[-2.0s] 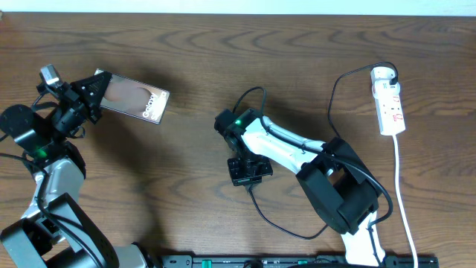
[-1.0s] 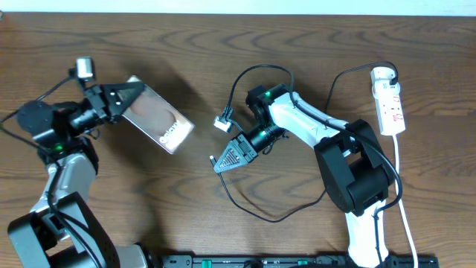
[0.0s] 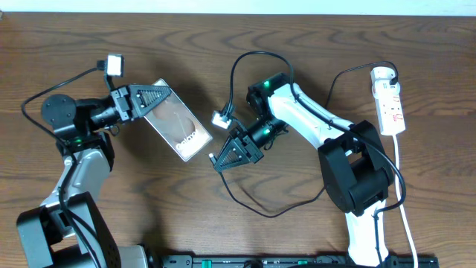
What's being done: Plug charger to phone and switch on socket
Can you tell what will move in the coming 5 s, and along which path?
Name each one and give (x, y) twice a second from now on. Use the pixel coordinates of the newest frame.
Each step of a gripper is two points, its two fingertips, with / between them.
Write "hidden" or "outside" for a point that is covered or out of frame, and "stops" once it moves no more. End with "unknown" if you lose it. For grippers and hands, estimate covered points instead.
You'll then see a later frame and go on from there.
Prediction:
Galaxy smartphone: (173, 120) (178, 121) (182, 122) (185, 125) (186, 125) (185, 124) (185, 122) (186, 121) (188, 120) (189, 121) (191, 124)
robot's left gripper: (168, 90)/(168, 90) (178, 93)/(178, 93) (179, 93)/(179, 93) (185, 96)/(185, 96) (186, 96)/(186, 96) (185, 94)/(185, 95) (184, 92)/(184, 92) (185, 92)/(185, 92) (188, 91)/(188, 91) (190, 92)/(190, 92) (192, 96)/(192, 97)
robot's right gripper: (216, 168)/(216, 168) (218, 170)/(218, 170) (219, 173)/(219, 173) (216, 172)/(216, 172) (215, 171)/(215, 171) (214, 170)/(214, 170) (212, 167)/(212, 167) (213, 165)/(213, 165) (217, 161)/(217, 161) (218, 160)/(218, 160) (219, 157)/(219, 157)

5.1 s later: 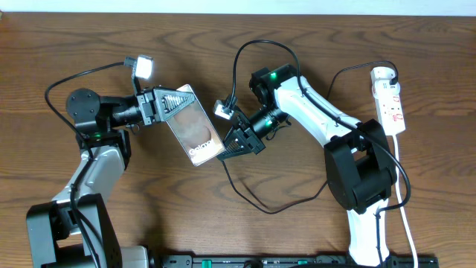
Galaxy smartphone: (192, 125) (178, 121) stops
robot's left gripper: (192, 96)/(192, 96) (177, 92)/(177, 92) stops
robot's right gripper: (219, 157)/(219, 157) (215, 164)/(215, 164) (209, 167)/(209, 167) stops

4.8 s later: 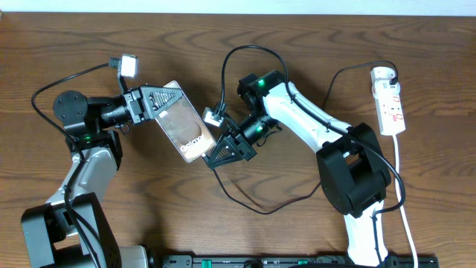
Galaxy smartphone: (181, 121) (181, 121) (181, 120) (182, 119) (182, 119) (182, 119) (181, 118) (181, 118) (181, 116) (175, 113) (175, 113)
robot's left gripper: (180, 93)/(180, 93) (180, 92)/(180, 92) (180, 91)/(180, 91) (184, 90)/(185, 90) (185, 90)/(185, 90) (184, 90)/(184, 90) (182, 87)/(183, 87) (183, 87)/(183, 88) (183, 87)/(183, 87) (173, 83)/(173, 83) (173, 82)/(173, 82)

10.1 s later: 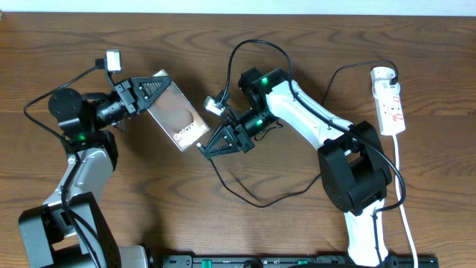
robot's left gripper: (168, 80)/(168, 79) (170, 82)/(170, 82) (170, 83)/(170, 82) (170, 82)/(170, 82) (172, 82)/(172, 82) (172, 82)/(172, 81) (171, 81)/(171, 81) (171, 80)/(171, 80) (172, 83)/(172, 83) (176, 82)/(176, 82) (179, 83)/(179, 83)
robot's right gripper: (205, 154)/(205, 154) (205, 154)/(205, 154) (205, 154)/(205, 154) (205, 154)/(205, 154) (205, 154)/(205, 154) (205, 154)/(205, 154) (204, 153)/(204, 153) (203, 152)/(203, 152) (203, 152)/(203, 152) (204, 151)/(204, 151) (210, 143)/(209, 140)

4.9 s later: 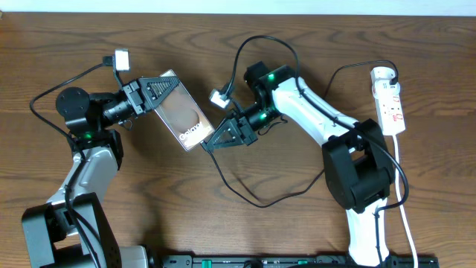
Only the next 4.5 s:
Galaxy smartphone: (178, 110) (178, 114) (149, 127) (148, 155) (150, 161) (152, 166) (154, 167) (159, 165) (162, 166) (163, 168)
robot's left gripper: (177, 81)/(177, 81) (175, 83)/(175, 83) (138, 102)/(138, 102) (136, 137)/(137, 137) (139, 148)/(139, 147) (142, 154)/(143, 153) (143, 157)/(145, 153) (143, 158)/(146, 151) (144, 159)/(147, 151) (144, 163)/(148, 155)
robot's right gripper: (208, 145)/(208, 145) (213, 145)/(207, 134) (218, 129)/(237, 122) (228, 124)/(254, 119) stops

